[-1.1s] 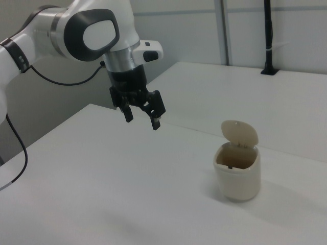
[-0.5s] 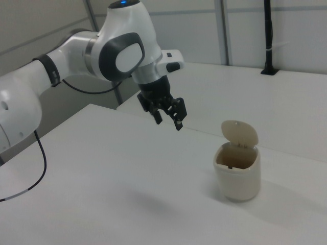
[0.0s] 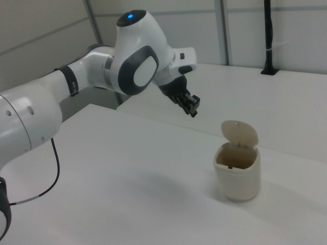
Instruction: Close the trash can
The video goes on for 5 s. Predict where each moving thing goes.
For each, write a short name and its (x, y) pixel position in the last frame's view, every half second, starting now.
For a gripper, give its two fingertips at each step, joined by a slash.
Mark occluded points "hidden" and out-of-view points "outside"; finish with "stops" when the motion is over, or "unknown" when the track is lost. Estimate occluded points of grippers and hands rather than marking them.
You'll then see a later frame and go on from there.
cream trash can lid: (240, 134) (240, 134) (240, 134) (240, 134) (239, 134) (239, 135) (239, 136) (238, 141) (236, 151) (236, 155) (236, 155)
gripper: (196, 115)/(191, 112) (218, 106)/(216, 105) (240, 118)/(238, 117) (254, 124)/(252, 124) (252, 117)/(249, 116) (248, 116)/(246, 116) (246, 121)/(245, 121) (242, 141)/(242, 141) (233, 153)/(232, 153) (228, 161)/(227, 161) (228, 161)/(228, 161)

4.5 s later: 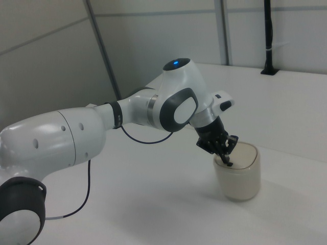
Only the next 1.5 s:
gripper: (228, 161)/(227, 161) (228, 161)/(228, 161) (215, 132)/(213, 132) (190, 146)/(174, 142)

